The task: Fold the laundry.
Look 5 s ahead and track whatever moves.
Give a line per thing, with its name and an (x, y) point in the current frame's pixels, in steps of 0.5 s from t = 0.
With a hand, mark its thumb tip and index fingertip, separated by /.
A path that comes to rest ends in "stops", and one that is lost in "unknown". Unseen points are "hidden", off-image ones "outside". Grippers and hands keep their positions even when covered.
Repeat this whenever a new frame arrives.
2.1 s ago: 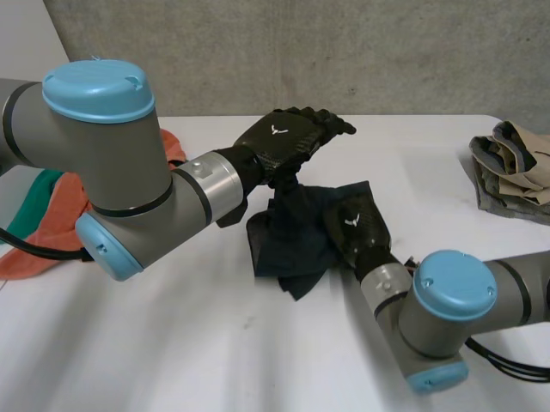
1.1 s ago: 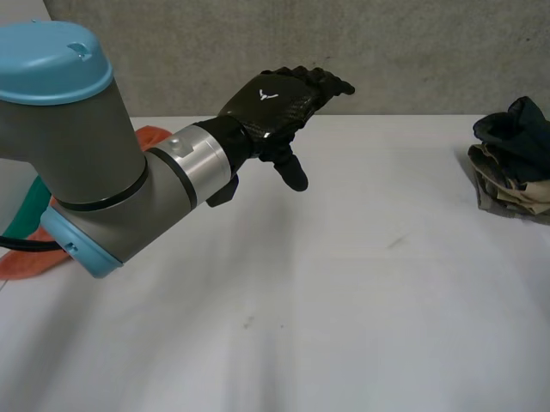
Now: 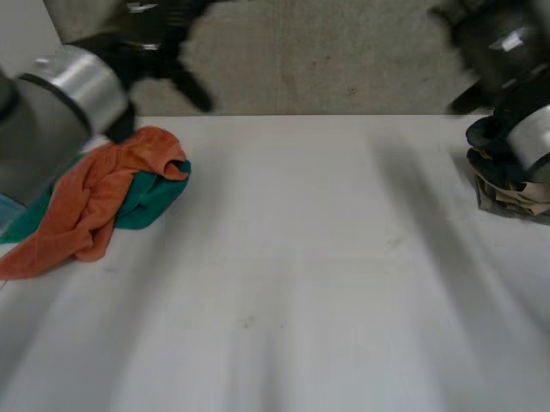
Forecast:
orange towel: (93, 202) (93, 202) (107, 197) (121, 188) (208, 133) (283, 179) (315, 233) (309, 229) (291, 223) (253, 219) (251, 224)
left robot hand: (210, 108)/(245, 0) (102, 172)/(115, 123) (108, 170)/(117, 119) (125, 149)/(133, 109) (215, 82)/(222, 50) (249, 172)/(264, 111) (247, 286)/(264, 210) (240, 233)/(248, 192) (230, 173)/(234, 158) (218, 149)/(223, 136) (206, 157)/(211, 142)
right robot hand: (452, 110)/(431, 11) (402, 250)/(362, 173) (407, 275)/(367, 201) (410, 276)/(371, 201) (433, 255)/(404, 176) (423, 238)/(391, 162) (400, 224)/(358, 162) (397, 183)/(363, 141) (396, 165)/(365, 128) (388, 193)/(344, 143) (386, 165)/(371, 151)

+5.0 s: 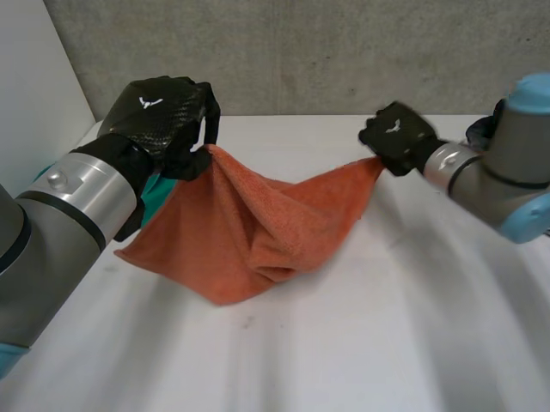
orange towel: (251, 224) (313, 281) (313, 282) (302, 248) (311, 50) (294, 161) (288, 208) (290, 211) (290, 211) (287, 217) (293, 242)
left robot hand: (206, 157)/(211, 142) (215, 200)/(221, 185) (209, 209)/(214, 196) (189, 170)/(197, 153) (131, 0)/(137, 0) (153, 183)/(168, 142) (173, 244)/(199, 194) (189, 235)/(220, 198) (193, 240)/(215, 216) (149, 248)/(165, 228) (105, 258)/(118, 239)
right robot hand: (386, 165)/(371, 151) (447, 312)/(394, 267) (443, 294)/(401, 241) (451, 232)/(432, 215) (512, 17)/(504, 0) (466, 162)/(457, 143) (444, 229)/(435, 209) (441, 241)/(431, 221) (441, 244)/(431, 223) (456, 259)/(436, 234) (479, 272)/(448, 244)

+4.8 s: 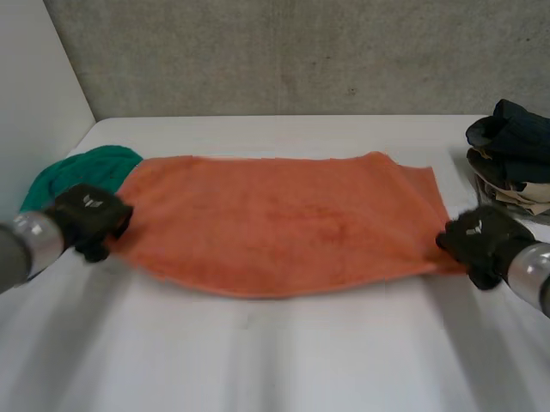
orange towel: (285, 223) (305, 271) (292, 243) (296, 247) (311, 246) (327, 250) (277, 262) (288, 271) (270, 274) (274, 276) (262, 269)
left robot hand: (105, 255)/(119, 235) (106, 262)/(115, 245) (139, 213)/(156, 159) (153, 218)/(172, 148) (157, 231)/(179, 156) (152, 227)/(171, 146) (164, 228)/(185, 146) (180, 231)/(205, 147) (228, 235)/(242, 143) (230, 317)/(228, 238) (259, 256)/(285, 171)
right robot hand: (471, 273)/(441, 245) (492, 271)/(459, 243) (437, 198)/(420, 167) (463, 241)/(441, 189) (480, 250)/(462, 222) (367, 215)/(334, 180) (283, 270)/(240, 209) (331, 240)/(304, 197) (297, 268)/(266, 185) (325, 291)/(291, 221) (301, 301)/(268, 233)

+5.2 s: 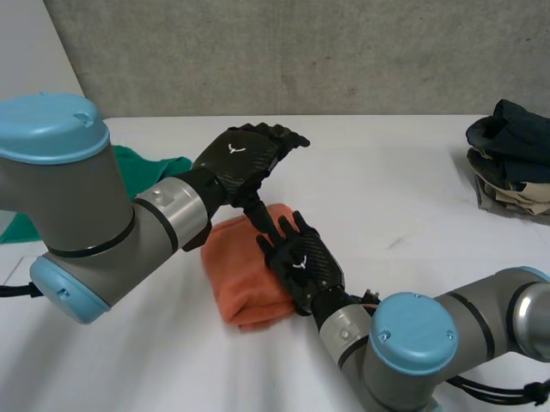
dark navy cloth: (517, 145) (516, 150) (515, 155) (514, 159) stops
orange towel: (257, 266) (355, 215) (453, 164) (531, 123) (529, 123) stops
green towel: (100, 194) (100, 194) (100, 194) (100, 194) (100, 194) (100, 194) (118, 191) (210, 178) (288, 179) (316, 226) (348, 230)
left robot hand: (270, 232)/(308, 144) (277, 217)/(319, 124) (283, 203)/(329, 104) (274, 194)/(320, 93) (201, 205)/(237, 123) (127, 217)/(155, 153) (123, 203)/(137, 158) (210, 109)/(218, 77) (278, 50)/(279, 30) (251, 126)/(254, 112) (197, 200)/(203, 182)
right robot hand: (292, 305)/(259, 238) outside outside outside outside (407, 250)/(370, 176) (413, 259)/(378, 185) (430, 247)/(403, 170) (427, 247)/(410, 170) (381, 266)/(376, 201) (448, 178)/(432, 154)

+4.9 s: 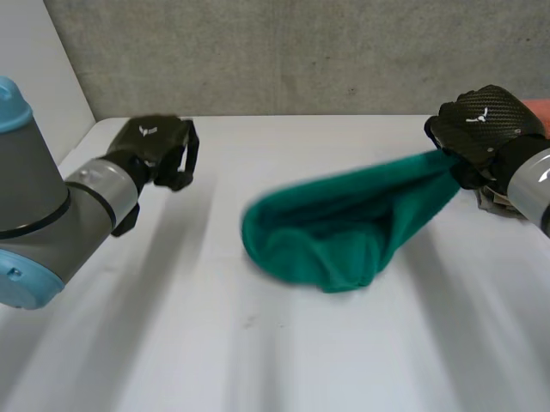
green towel: (348, 225) (347, 251) (355, 254) (322, 179) (307, 152) (292, 185) (279, 220) (279, 220) (284, 220) (305, 219) (298, 96)
left robot hand: (187, 180)/(190, 170) (237, 281)/(253, 229) (283, 298)/(295, 264) (219, 140)/(221, 102) (192, 85)/(192, 57) (189, 162)/(198, 122) (184, 252)/(200, 199) (170, 285)/(178, 245) (170, 267)/(177, 247) (148, 235)/(157, 222) (125, 41)/(131, 22)
right robot hand: (455, 173)/(438, 148) (422, 200)/(408, 179) (421, 200)/(409, 181) (465, 138)/(447, 110) (455, 92)/(442, 62) (428, 164)/(414, 136) (406, 243)/(391, 215) (410, 239)/(397, 213) (419, 237)/(405, 209) (457, 195)/(438, 173) (459, 31)/(452, 4)

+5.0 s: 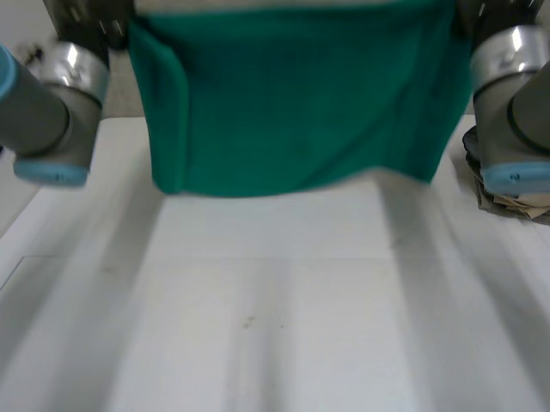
green towel: (298, 96) (285, 166) (280, 196) (278, 208) (279, 216) (299, 249) (311, 228) (311, 234) (328, 239) (338, 246) (303, 246)
left robot hand: (125, 41)/(131, 22) (135, 169)/(148, 146) (150, 237)/(165, 202) (149, 257)/(163, 220) (120, 245)/(133, 219) (111, 267)/(135, 232) (182, 177)/(195, 143) (184, 196)/(205, 133) (177, 221)/(196, 145) (178, 221)/(198, 141) (205, 229)/(230, 151)
right robot hand: (459, 31)/(452, 4) (412, 188)/(399, 158) (401, 234)/(386, 204) (405, 241)/(389, 210) (427, 245)/(406, 215) (467, 279)/(434, 251) (441, 211)/(424, 179) (443, 236)/(427, 190) (469, 244)/(456, 213) (468, 224)/(449, 184) (409, 264)/(381, 205)

